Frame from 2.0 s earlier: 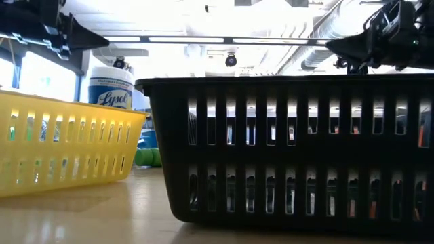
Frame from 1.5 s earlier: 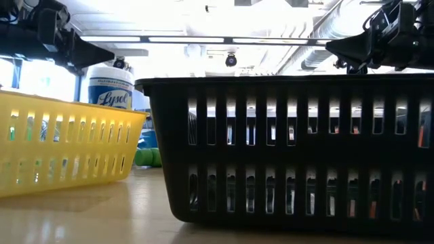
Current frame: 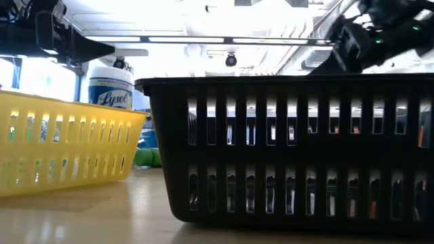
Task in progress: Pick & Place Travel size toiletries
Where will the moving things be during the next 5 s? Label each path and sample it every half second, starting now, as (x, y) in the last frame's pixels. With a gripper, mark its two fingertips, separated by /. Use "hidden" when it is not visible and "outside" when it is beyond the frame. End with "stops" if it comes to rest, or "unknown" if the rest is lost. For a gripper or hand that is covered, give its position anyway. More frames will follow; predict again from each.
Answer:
black item in clear plastic bag: hidden hidden hidden hidden hidden hidden hidden hidden (247, 70) (250, 32) (298, 9)
robot's left gripper: (116, 49)/(116, 49) (116, 51)/(116, 51) (115, 59)/(115, 59) (114, 67)/(114, 67) stops
robot's right gripper: (303, 78)/(303, 78) (267, 94)/(267, 96) (238, 119)/(236, 124) (268, 134)/(260, 138) (267, 142)/(257, 140) (262, 154)/(255, 148) (258, 152)/(256, 150) (255, 132)/(255, 132) (260, 64)/(260, 64) (268, 7)/(268, 7) outside

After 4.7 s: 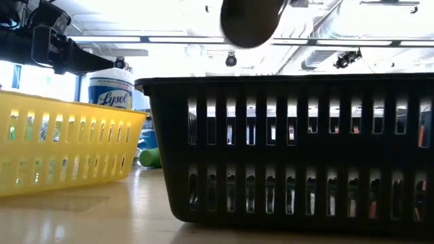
black item in clear plastic bag: (252, 14) (329, 6) (353, 30) (351, 62) (358, 87) (368, 113) (370, 119) stops
robot's right gripper: outside outside outside outside (394, 2)/(369, 18) outside outside (351, 6)/(351, 6) (339, 36)/(338, 36) (337, 41)/(337, 41) (335, 43)/(335, 43)

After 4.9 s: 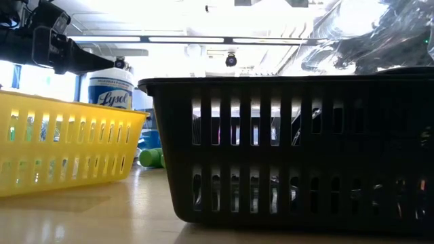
robot's left gripper: (114, 65)/(114, 65) (115, 57)/(115, 57) (116, 51)/(116, 51) (140, 11)/(140, 11) (224, 47)/(224, 45) (254, 114)/(260, 111) (258, 138)/(265, 133) (261, 162)/(269, 161) (260, 167)/(267, 167) (261, 167)/(262, 167) (266, 158)/(267, 158)
robot's right gripper: (335, 46)/(335, 46) (336, 38)/(336, 38) (336, 38)/(336, 38) (337, 33)/(337, 33) (335, 37)/(335, 37) (335, 40)/(335, 40) (334, 43)/(334, 43) (334, 44)/(334, 44) stops

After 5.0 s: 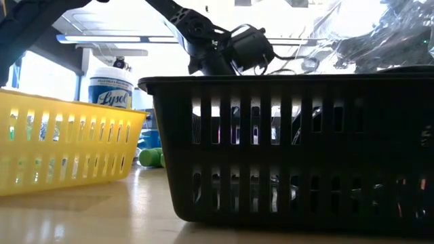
black razor: hidden hidden hidden hidden hidden (121, 35) (95, 49) (84, 62) (76, 87) (67, 108) hidden
robot's left gripper: (266, 158)/(267, 158) (267, 149)/(268, 149) (259, 110)/(260, 110) (217, 3)/(217, 2) outside (138, 43)/(138, 42) (108, 46)/(107, 45) (96, 60)/(94, 58) (86, 89)/(84, 87) (77, 106)/(76, 105) (75, 119)/(73, 117)

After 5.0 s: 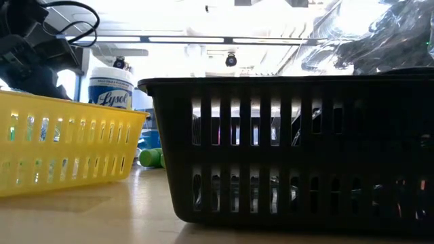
robot's left gripper: (75, 118)/(73, 117) (77, 121)/(72, 116) (105, 51)/(98, 42) (78, 97)/(68, 88) (69, 131)/(55, 126) (70, 133)/(55, 129) (67, 140)/(54, 137) (70, 140)/(60, 139) (67, 139)/(66, 139) (78, 97)/(78, 97) (42, 98)/(43, 98)
robot's right gripper: (335, 50)/(335, 51) (335, 50)/(335, 50) (335, 49)/(335, 49) (336, 49)/(335, 49) (336, 49)/(335, 49) (336, 46)/(336, 46) (336, 46)/(336, 46) (336, 45)/(336, 45) (336, 45)/(336, 45) (337, 44)/(337, 44) (339, 42)/(339, 42)

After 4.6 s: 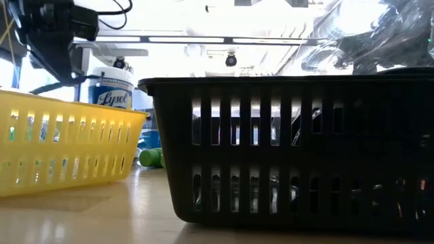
robot's left gripper: (71, 86)/(72, 86) (41, 107)/(41, 106) (41, 119)/(41, 119) (46, 124)/(47, 124) (36, 136)/(37, 136) (37, 126)/(37, 127) (130, 27)/(127, 24) (153, 10)/(152, 10) (148, 65)/(148, 65) (139, 90)/(139, 90) (132, 99)/(132, 99)

